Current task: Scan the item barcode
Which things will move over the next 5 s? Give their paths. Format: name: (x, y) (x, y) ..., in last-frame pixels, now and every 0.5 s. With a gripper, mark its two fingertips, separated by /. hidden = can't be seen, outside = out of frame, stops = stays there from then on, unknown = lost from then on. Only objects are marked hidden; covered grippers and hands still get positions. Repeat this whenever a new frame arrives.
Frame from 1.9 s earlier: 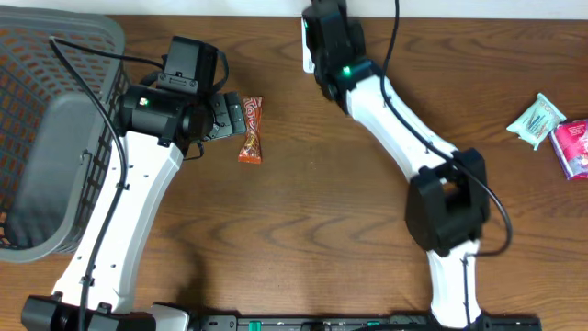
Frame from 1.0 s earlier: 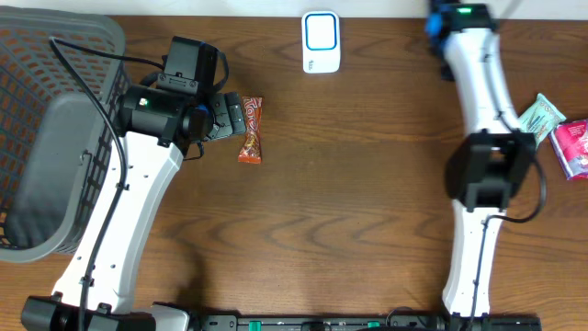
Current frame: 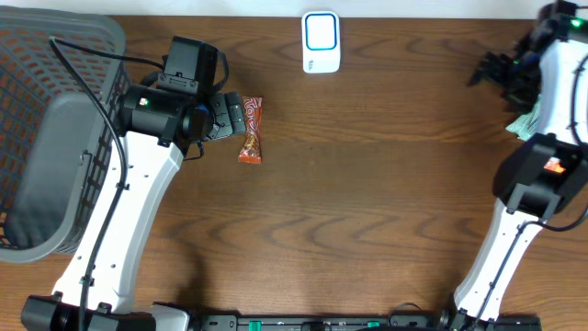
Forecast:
orange-brown candy bar: (251, 130) (251, 130) (252, 130) (265, 133) (297, 138) (329, 143) (338, 146) (338, 147) (355, 148) stops
right gripper: (469, 84)/(507, 108) (322, 94)/(356, 103) (258, 116)/(276, 124) (264, 128)/(269, 136) (291, 132)/(299, 135) (318, 136)/(330, 134) (327, 138)/(340, 135) (330, 139)/(341, 138) (359, 143)/(363, 147) (392, 141)/(402, 148) (370, 151)/(385, 154)

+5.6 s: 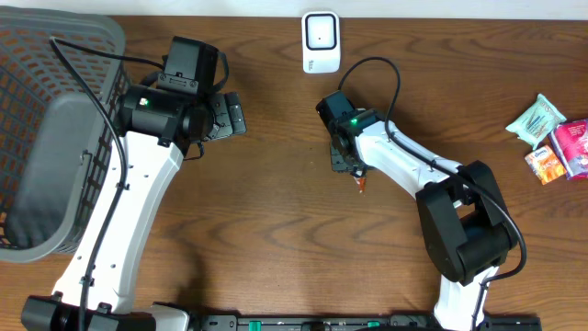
orange-brown candy bar: (356, 153) (357, 150) (376, 155) (376, 155) (376, 154) (377, 154) (377, 154) (380, 156) (375, 154) (349, 154) (348, 150)
right gripper: (344, 164)/(364, 162) (355, 148)/(357, 160) (380, 163)/(391, 174) (382, 148)/(394, 158) (384, 133)/(396, 141) (378, 140)/(391, 147) (361, 175)/(380, 179) (369, 137)/(394, 145) (357, 142)/(381, 150) (325, 138)/(346, 139) (330, 140)/(349, 140)

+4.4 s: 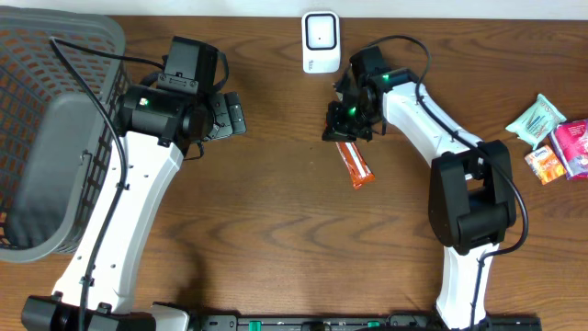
orange-brown candy bar: (349, 155) (348, 151) (348, 146) (350, 145) (365, 155) (379, 156) (376, 156) (366, 157) (362, 157) (359, 157) (348, 126)
right gripper: (324, 138)/(345, 139) (329, 140)/(349, 140) (334, 141)/(352, 141) (342, 144)/(357, 144) (364, 152)/(370, 157) (394, 143)/(409, 154) (361, 154)/(391, 161) (364, 155)/(376, 162) (356, 151)/(373, 159) (348, 146)/(370, 155) (339, 116)/(357, 125)

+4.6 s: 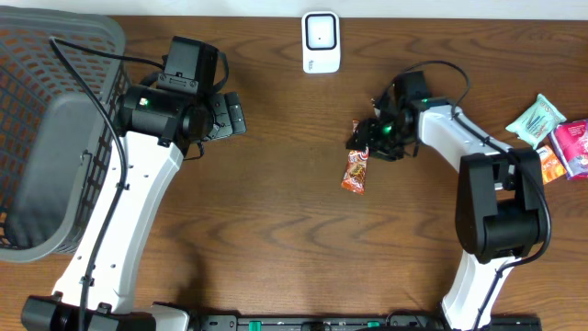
orange-brown candy bar: (358, 157) (345, 118) (332, 79) (319, 40) (442, 63) (533, 154) (525, 163) stops
right gripper: (346, 145)/(369, 154) (337, 109)/(354, 117) (327, 72)/(338, 80) (318, 35)/(322, 43) (449, 56)/(454, 64) (544, 125)/(554, 134) (542, 104)/(571, 131) (458, 166)/(479, 197) (428, 232)/(450, 256) (421, 220)/(441, 255) (389, 218)/(438, 191)

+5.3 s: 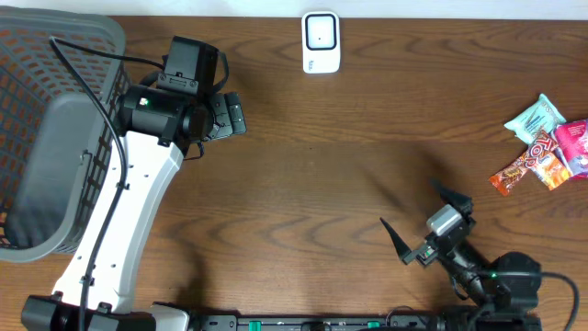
left gripper: (175, 129)/(241, 115) (175, 129)/(241, 115) (175, 129)/(241, 115) (175, 129)/(241, 115) (175, 129)/(241, 115) (175, 129)/(241, 115) (175, 129)/(241, 115) (172, 136)/(239, 123) (165, 179)/(233, 168) (167, 200)/(233, 198) (175, 191)/(240, 202)
right gripper: (379, 218)/(434, 181) (390, 203)/(445, 175) (405, 195)/(460, 179) (418, 190)/(473, 183) (423, 188)/(478, 184) stops

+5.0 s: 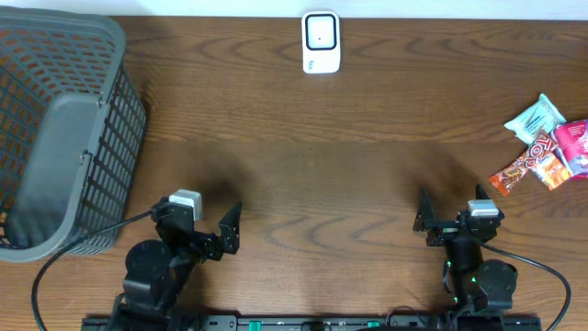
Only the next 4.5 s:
left gripper: (175, 191)/(240, 202) (176, 181)/(226, 189) (165, 177)/(217, 184) (163, 181)/(214, 187) (164, 182)/(215, 189) (154, 184)/(207, 187) (147, 186)/(201, 186) stops

